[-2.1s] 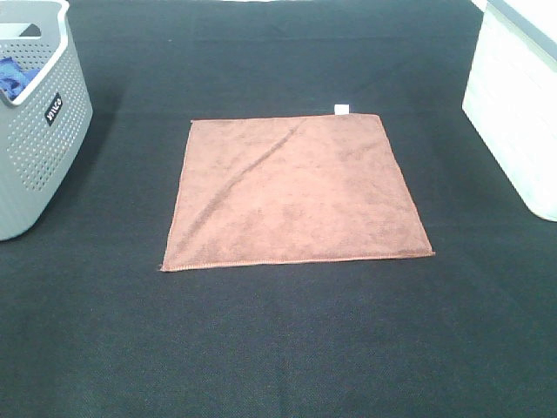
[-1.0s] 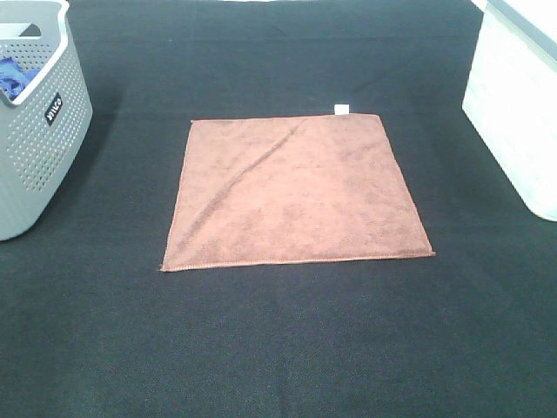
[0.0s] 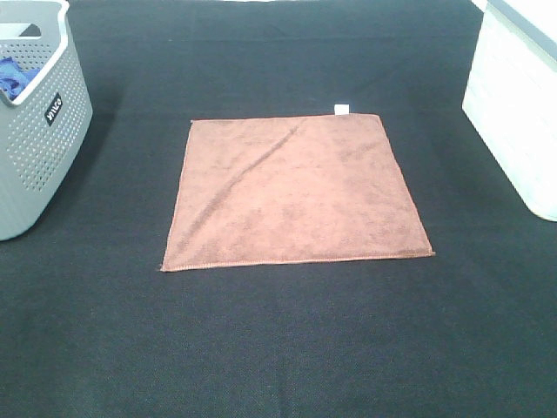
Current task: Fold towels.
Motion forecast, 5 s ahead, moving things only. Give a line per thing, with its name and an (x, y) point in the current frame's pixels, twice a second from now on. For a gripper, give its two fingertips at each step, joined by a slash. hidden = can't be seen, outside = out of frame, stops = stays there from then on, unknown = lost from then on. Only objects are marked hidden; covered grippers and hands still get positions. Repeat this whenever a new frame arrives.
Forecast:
left gripper: outside outside outside outside outside outside outside (49, 223)/(10, 246) (107, 227)/(61, 259) (154, 224)/(116, 256) (194, 220)/(157, 250)
right gripper: outside outside outside outside outside outside outside (470, 220)/(545, 245) (439, 196)/(505, 222) (409, 197)/(467, 222) (391, 208)/(441, 230)

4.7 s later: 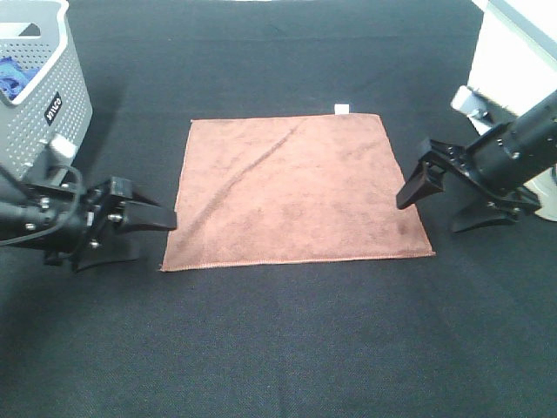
orange towel: (294, 193) (294, 193) (294, 192) (293, 195) (289, 208) (282, 220) (275, 225) (277, 187) (277, 173) (278, 179) (278, 183)
left gripper: (177, 222)/(139, 255) (209, 218)/(172, 245) (206, 225)/(187, 241) (197, 236)/(194, 242) (178, 256)/(175, 262) (155, 268)/(151, 274) (136, 263)/(133, 269) (153, 149)/(149, 156) (159, 139)/(156, 146) (171, 141)/(167, 151) (180, 150)/(166, 161)
right gripper: (398, 206)/(453, 229) (385, 210)/(431, 231) (389, 217)/(413, 230) (395, 225)/(400, 230) (403, 233)/(407, 239) (410, 249)/(415, 255) (414, 251)/(419, 257) (400, 161)/(406, 167) (390, 136)/(397, 143) (381, 139)/(403, 153) (378, 147)/(416, 165)

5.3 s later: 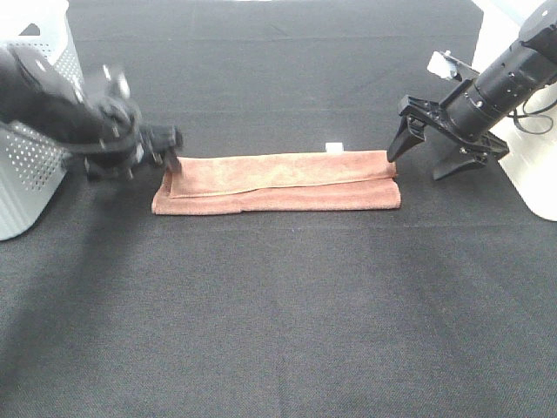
orange towel: (278, 183) (278, 183) (267, 180) (236, 170) (243, 169) (279, 175) (290, 178) stops
left gripper: (181, 169)/(144, 175) (197, 176)/(156, 188) (173, 167)/(169, 172) (147, 124)/(143, 129) (191, 104)/(186, 110) (306, 123)/(300, 129) (348, 120)/(313, 143) (333, 77)/(288, 97) (272, 54)/(231, 70) (265, 59)/(223, 73) (265, 65)/(223, 80)
right gripper: (388, 160)/(434, 178) (388, 160)/(434, 178) (388, 160)/(435, 179) (389, 161)/(435, 179) (389, 163)/(435, 180) (390, 165)/(436, 183) (389, 165)/(435, 183) (366, 145)/(406, 172) (278, 119)/(316, 147) (283, 139)/(319, 166) (321, 152)/(360, 175)

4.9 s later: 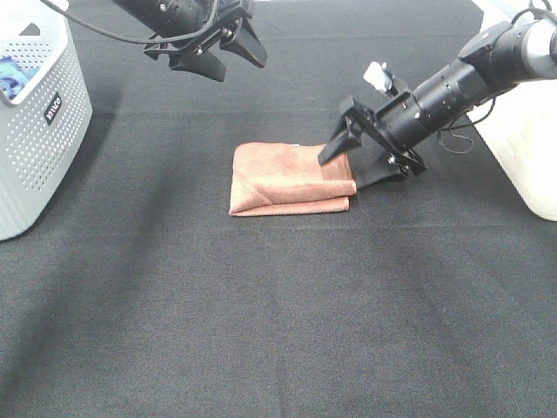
left gripper: (265, 64)/(223, 79) (260, 63)/(218, 77) (191, 14)/(141, 14) outside outside outside outside outside outside outside outside
right gripper: (320, 162)/(358, 186) (326, 124)/(368, 144) (361, 92)/(412, 111) (436, 80)/(500, 90) (493, 139)/(553, 157) outside outside outside outside outside outside

